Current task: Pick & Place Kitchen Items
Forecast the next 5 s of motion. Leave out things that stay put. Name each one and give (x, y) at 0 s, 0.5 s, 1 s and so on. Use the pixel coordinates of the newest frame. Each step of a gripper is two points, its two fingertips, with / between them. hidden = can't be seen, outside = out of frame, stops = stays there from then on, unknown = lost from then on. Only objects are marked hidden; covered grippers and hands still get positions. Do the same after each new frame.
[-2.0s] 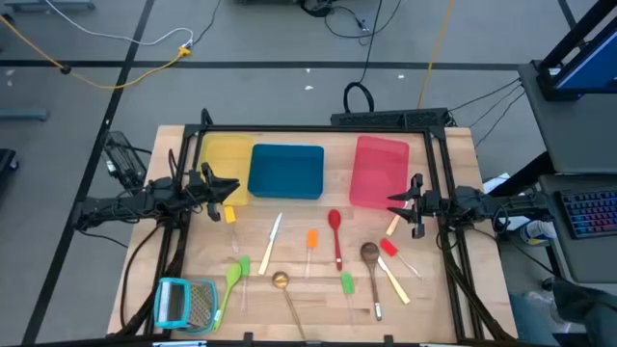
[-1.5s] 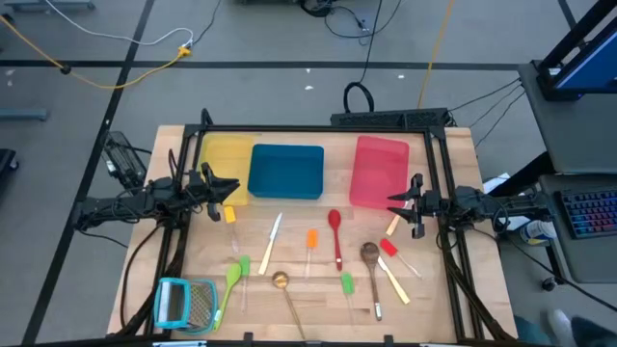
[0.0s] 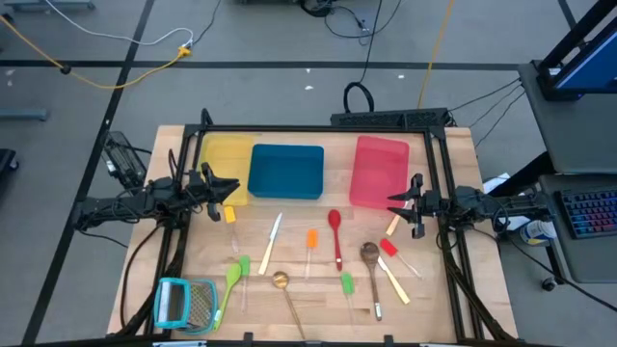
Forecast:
robot's right gripper: (387, 209)/(387, 201) (387, 209)/(387, 201) (387, 209)/(387, 201) (387, 209)/(387, 201) (387, 209)/(387, 201) (387, 209)/(387, 201) (387, 209)/(387, 201) (387, 209)/(387, 201) (387, 209)/(387, 201) (387, 209)/(387, 201) (395, 200)/(396, 190)

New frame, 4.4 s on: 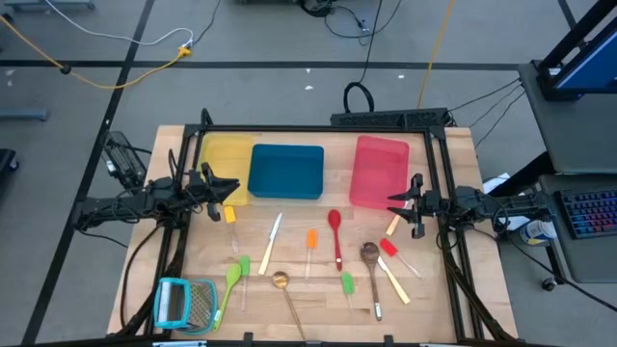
robot's left gripper: (239, 181)/(240, 184) (239, 181)/(240, 184) (238, 177)/(239, 181) (234, 173)/(234, 176) (237, 181)/(237, 186) (259, 178)/(260, 183) (264, 165)/(266, 173) (265, 173)/(269, 187) (274, 199)/(275, 213) (270, 213)/(272, 225) (244, 224)/(252, 231)
robot's right gripper: (387, 209)/(387, 201) (392, 202)/(392, 194) (396, 188)/(398, 180) (383, 219)/(381, 209) (376, 213)/(377, 203) (363, 222)/(362, 207) (343, 220)/(345, 205) (329, 227)/(331, 213) (333, 227)/(336, 214) (329, 209)/(333, 195) (329, 201)/(333, 187)

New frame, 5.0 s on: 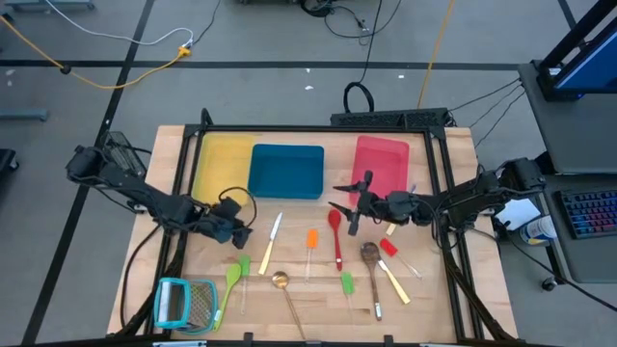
robot's left gripper: (244, 224)/(252, 231) (230, 222)/(241, 225) (237, 240)/(247, 243) (236, 243)/(244, 248) (252, 236)/(257, 245) (223, 224)/(236, 228) (219, 221)/(232, 222) (227, 213)/(239, 213) (226, 211)/(238, 213) (225, 215)/(230, 216) (242, 227)/(242, 227)

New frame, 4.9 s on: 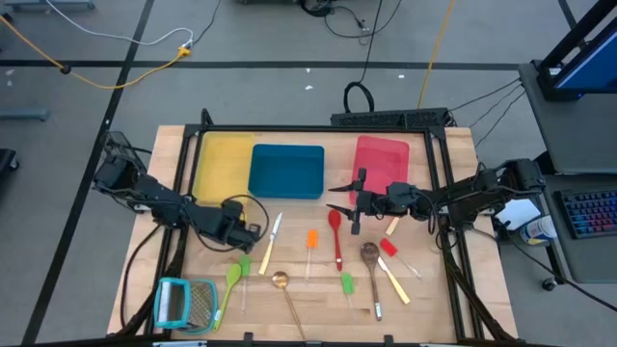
robot's left gripper: (241, 227)/(241, 227) (241, 230)/(242, 231) (244, 230)/(248, 235) (246, 220)/(249, 228) (232, 216)/(235, 224) (233, 221)/(235, 229) (234, 225)/(234, 225) (235, 219)/(237, 227) (233, 212)/(235, 227) (232, 219)/(234, 229) (235, 224)/(236, 229)

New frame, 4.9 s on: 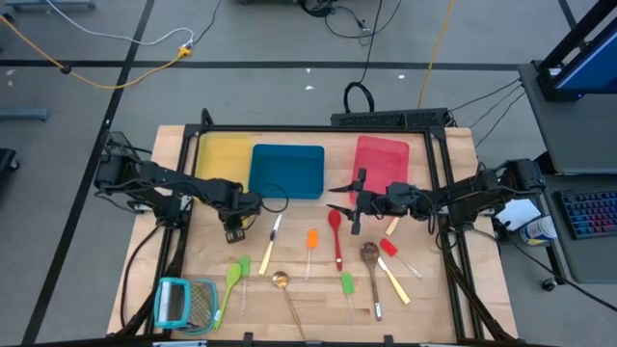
yellow silicone brush with clear handle: (238, 237) (239, 237) (239, 237) hidden hidden hidden hidden hidden hidden hidden (278, 175)
robot's left gripper: (233, 225)/(234, 229) (253, 226)/(254, 228) (245, 225)/(246, 233) (250, 226)/(251, 241) (247, 230)/(247, 235) (253, 231)/(253, 232) (287, 210)/(287, 211) (302, 163)/(302, 164) (294, 165)/(295, 168) (294, 162)/(296, 169) (287, 165)/(288, 172)

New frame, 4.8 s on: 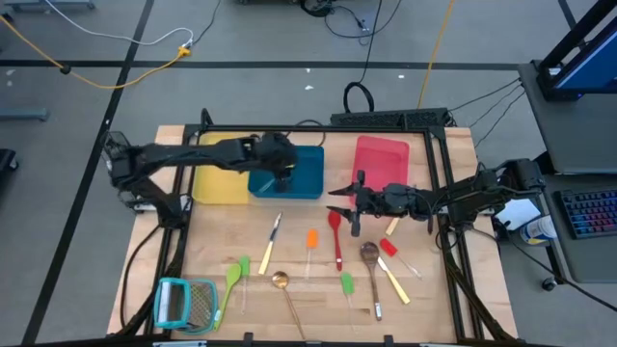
robot's left gripper: (292, 161)/(294, 168) (273, 177)/(275, 185) (255, 194)/(259, 202) (248, 200)/(252, 208) (247, 203)/(251, 210) (247, 203)/(251, 211) (248, 203)/(251, 211) (248, 203)/(251, 211) (248, 204)/(251, 212) (247, 211)/(251, 218) (247, 213)/(251, 221)
robot's right gripper: (327, 206)/(328, 194) (328, 225)/(327, 209) (323, 245)/(317, 229) (316, 248)/(307, 236) (317, 246)/(308, 235) (315, 241)/(305, 230) (311, 238)/(310, 236) (311, 246)/(311, 246) (308, 244)/(305, 239) (313, 247)/(303, 235) (317, 241)/(309, 229)

